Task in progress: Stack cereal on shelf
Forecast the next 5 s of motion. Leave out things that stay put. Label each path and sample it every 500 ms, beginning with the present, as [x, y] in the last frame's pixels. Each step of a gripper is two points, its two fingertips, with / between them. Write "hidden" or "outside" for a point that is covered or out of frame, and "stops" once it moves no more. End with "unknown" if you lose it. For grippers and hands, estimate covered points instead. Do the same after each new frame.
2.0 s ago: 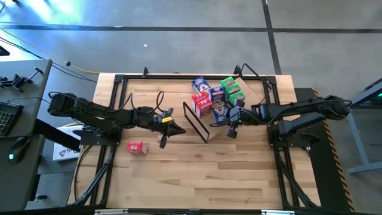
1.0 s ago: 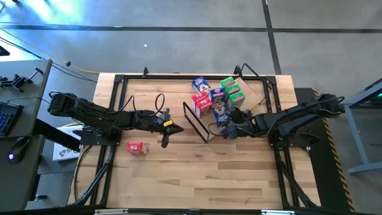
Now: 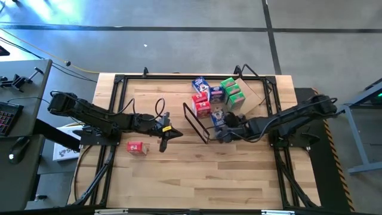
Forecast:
blue cereal box: [218, 119] [244, 157] [239, 166] [234, 175] [230, 180] [226, 179] [220, 181] [217, 183] [217, 183] [215, 183] [213, 183]
robot's left gripper: [183, 135]/[183, 135] [183, 135]/[183, 135] [184, 137]/[184, 137] [186, 150]/[186, 150] [197, 166]/[197, 166] [201, 163]/[201, 163] [205, 166]/[205, 166] [206, 165]/[206, 165] [209, 162]/[209, 162] [206, 170]/[206, 170] [205, 172]/[205, 172]
robot's right gripper: [217, 130]/[226, 123] [230, 137]/[237, 128] [257, 166]/[262, 160] [253, 173]/[253, 173] [248, 185]/[249, 185] [239, 171]/[239, 170] [230, 170]/[231, 170] [230, 177]/[230, 177] [227, 176]/[227, 176] [224, 173]/[224, 172] [219, 172]/[219, 171]

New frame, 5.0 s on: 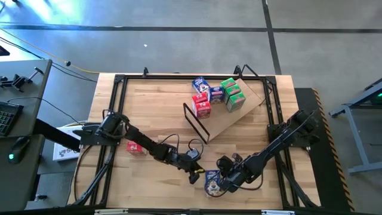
blue cereal box: [213, 183] [214, 177] [215, 171] [216, 168] [216, 164] [217, 164] [221, 166] [221, 167] [219, 165] [215, 161] [213, 160]
robot's left gripper: [205, 172]/[205, 172] [207, 171]/[207, 171] [208, 167]/[208, 167] [210, 163]/[210, 163] [204, 167]/[204, 167] [201, 168]/[201, 168] [192, 167]/[192, 167] stops
robot's right gripper: [219, 172]/[219, 171] [218, 168]/[218, 168] [217, 161]/[217, 160] [215, 157]/[215, 157] [215, 162]/[216, 161] [213, 167]/[216, 158] [209, 164]/[214, 153] [207, 166]/[213, 156] [208, 166]/[212, 159] [209, 166]/[211, 160] [212, 162]/[214, 157]

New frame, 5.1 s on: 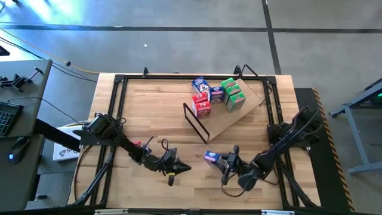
blue cereal box: [213, 159] [218, 167] [218, 167] [218, 166] hidden hidden hidden hidden [218, 100] stops
red cereal box: [135, 148] [134, 147] [134, 147] [134, 147] [129, 144] [125, 141] stops
robot's left gripper: [191, 169]/[191, 169] [193, 166]/[193, 166] [194, 164]/[194, 165] [194, 165]/[194, 165] [190, 160]/[190, 160] [186, 146]/[186, 146] [185, 131]/[185, 131] [185, 119]/[185, 119] [186, 114]/[186, 114] [185, 112]/[185, 112] [185, 88]/[185, 88]
robot's right gripper: [212, 161]/[214, 156] [211, 171]/[214, 161] [215, 172]/[218, 161] [217, 171]/[219, 160] [218, 170]/[218, 165] [224, 141]/[223, 135] [222, 116]/[221, 111] [220, 107]/[219, 101] [220, 105]/[219, 97] [219, 99]/[219, 91] [221, 108]/[221, 106]

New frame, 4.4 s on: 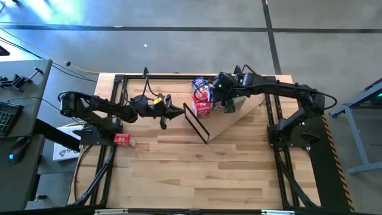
blue cereal box: [201, 86] [201, 86] [201, 86] [201, 86] [201, 86] [199, 87] [192, 88] [189, 89] [185, 93] [173, 104] [173, 104]
robot's left gripper: [185, 112]/[185, 112] [185, 93]/[185, 93] [184, 76]/[184, 76] [194, 75]/[194, 75] [195, 79]/[195, 79] [194, 82]/[194, 82] [179, 83]/[179, 83] [189, 86]/[189, 86] [182, 94]/[182, 94] [167, 109]/[167, 109] [177, 86]/[177, 86]
robot's right gripper: [220, 100]/[219, 92] [223, 106]/[223, 102] [214, 108]/[214, 107] [215, 101]/[215, 101] [216, 97]/[216, 97] [216, 96]/[216, 96] [216, 96]/[216, 96] [215, 96]/[215, 96] [216, 96]/[216, 96] [219, 99]/[219, 99] [218, 99]/[218, 99]

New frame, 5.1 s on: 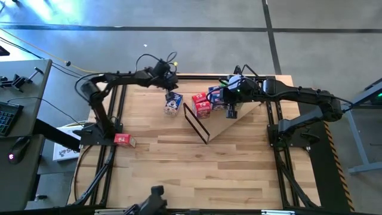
blue cereal box: [173, 104] [174, 116] [176, 128] [175, 149] [174, 158] [173, 164] [179, 172] [183, 177] stops
robot's left gripper: [178, 87]/[178, 87] [173, 107]/[173, 107] [178, 114]/[178, 114] [180, 137]/[180, 137] [182, 155]/[182, 155] [168, 168]/[168, 168] [167, 158]/[167, 158] [177, 166]/[177, 166] [185, 164]/[185, 164] stops
robot's right gripper: [218, 99]/[218, 99] [218, 99]/[218, 99] [217, 100]/[217, 100] [216, 106]/[216, 106] [220, 124]/[220, 124] [215, 166]/[215, 166] [201, 177]/[201, 177] [202, 178]/[202, 178] [198, 175]/[198, 175] [196, 177]/[196, 177] [195, 179]/[195, 179]

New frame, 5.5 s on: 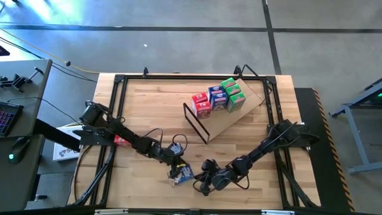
blue cereal box: [181, 175] [180, 170] [180, 165] [180, 164] [183, 162] [188, 154] [188, 155] [187, 156] [188, 158] [189, 160] [190, 162]
robot's left gripper: [187, 166]/[187, 166] [187, 161]/[187, 161] [186, 155]/[186, 155] [187, 150]/[187, 150] [180, 153]/[180, 153] [180, 158]/[180, 158] [178, 159]/[178, 159] [183, 167]/[183, 167] [183, 165]/[183, 165] [186, 155]/[186, 155] [186, 157]/[186, 157]
robot's right gripper: [193, 175]/[193, 175] [192, 170]/[192, 170] [192, 163]/[192, 163] [192, 160]/[192, 160] [192, 158]/[192, 158] [192, 164]/[192, 161] [199, 164]/[201, 159] [194, 164]/[195, 163] [193, 170]/[193, 169] [193, 167]/[193, 167] [192, 171]/[192, 171]

